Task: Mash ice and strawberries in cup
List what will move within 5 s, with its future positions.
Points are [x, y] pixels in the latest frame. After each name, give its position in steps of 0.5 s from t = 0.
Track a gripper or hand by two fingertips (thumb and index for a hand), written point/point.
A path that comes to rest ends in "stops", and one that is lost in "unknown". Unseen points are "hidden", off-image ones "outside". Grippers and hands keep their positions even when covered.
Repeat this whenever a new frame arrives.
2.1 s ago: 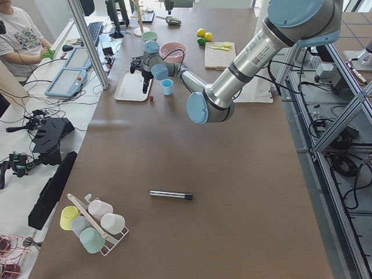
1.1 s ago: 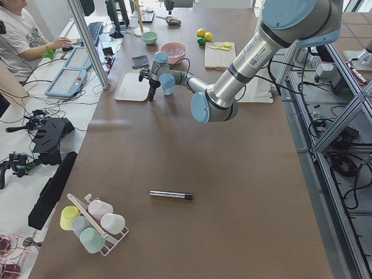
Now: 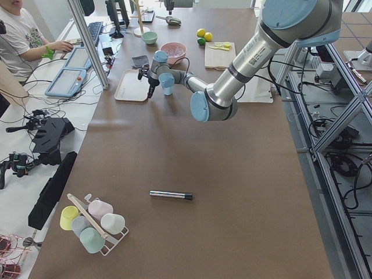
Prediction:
red strawberry: [149, 96] [158, 88] [168, 81] hidden hidden hidden hidden hidden hidden hidden hidden
robot's left gripper: [149, 98]/[151, 95] [149, 83]/[150, 79] [166, 78]/[167, 74] [170, 80]/[171, 77] [165, 83]/[165, 79] [165, 84]/[166, 78] [156, 89]/[157, 79] [136, 123]/[137, 110] [133, 171]/[134, 156] [141, 193]/[141, 177] [143, 198]/[144, 182]

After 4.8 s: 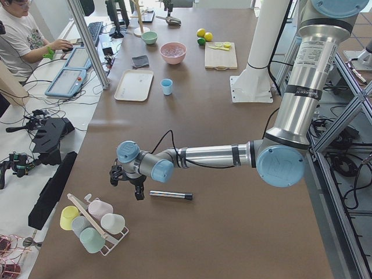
steel muddler with black tip: [171, 195] [171, 195] [171, 194] [171, 193] [171, 191] [165, 182] [152, 152] [144, 114] [150, 89] [155, 67] [153, 63]
hand on the left: [66, 45]/[73, 45] [65, 42]/[71, 42] [62, 40]/[69, 40] [60, 39]/[66, 39] [57, 38]/[63, 38] [56, 37]/[63, 38] [58, 37]/[65, 38] stops
robot's left gripper: [143, 197]/[143, 181] [149, 199]/[150, 183] [158, 203]/[159, 188] [160, 199]/[161, 190] [159, 196]/[160, 191] [155, 188]/[155, 183] [136, 157]/[137, 152] [127, 109]/[128, 104] [133, 81]/[134, 77] [146, 64]/[146, 60] [144, 59]/[145, 55]

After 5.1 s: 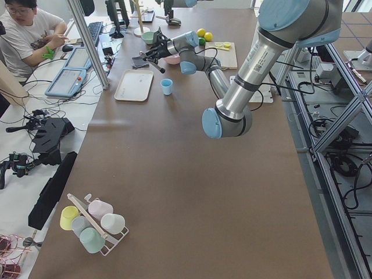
steel muddler with black tip: [152, 62] [153, 70] [155, 72] [157, 74] [158, 75] [158, 76] [157, 76] [149, 84] [139, 93] [137, 118] [145, 161]
robot's left gripper: [143, 60]/[144, 56] [144, 68]/[145, 64] [148, 71]/[149, 67] [150, 74]/[150, 70] [148, 68]/[149, 64] [147, 70]/[147, 66] [149, 74]/[149, 70] [143, 64]/[144, 61] [128, 78]/[129, 74] [124, 120]/[125, 115] [132, 163]/[133, 158]

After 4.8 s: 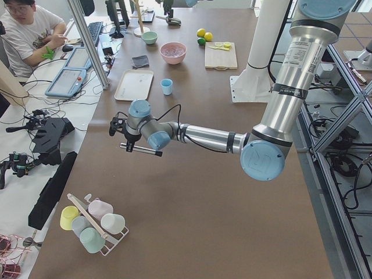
steel muddler with black tip: [141, 150] [151, 173] [159, 181] [163, 185] stops
hand on the left: [60, 37]/[67, 38] [59, 36]/[65, 37] [59, 36]/[65, 38] [59, 36]/[65, 38] [57, 38]/[62, 40] [51, 43]/[57, 46] [46, 48]/[51, 52] [41, 49]/[46, 53] [37, 48]/[42, 52] [32, 47]/[37, 50] [31, 45]/[36, 48]
hand on the right: [48, 37]/[42, 41] [47, 37]/[42, 42] [47, 38]/[41, 42] [47, 38]/[42, 42] [48, 37]/[44, 41] [49, 36]/[49, 40] [49, 34]/[54, 39] [46, 30]/[52, 33] [41, 23]/[47, 24] [37, 17]/[41, 16] [46, 31]/[53, 37]
robot's left gripper: [129, 151]/[130, 146] [139, 179]/[141, 174] [149, 184]/[151, 179] [144, 179]/[147, 167] [130, 173]/[132, 154] [151, 189]/[155, 167] [151, 184]/[156, 163] [140, 171]/[147, 152] [138, 174]/[145, 155] [135, 171]/[142, 153] [134, 171]/[141, 152]
robot's right gripper: [169, 23]/[165, 17] [168, 23]/[164, 16] [167, 23]/[163, 16] [167, 22]/[163, 16] [169, 23]/[165, 16] [171, 23]/[167, 17] [171, 23]/[167, 17] [171, 23]/[167, 17] [171, 23]/[168, 17] [171, 15]/[167, 10] [174, 14]/[170, 8]

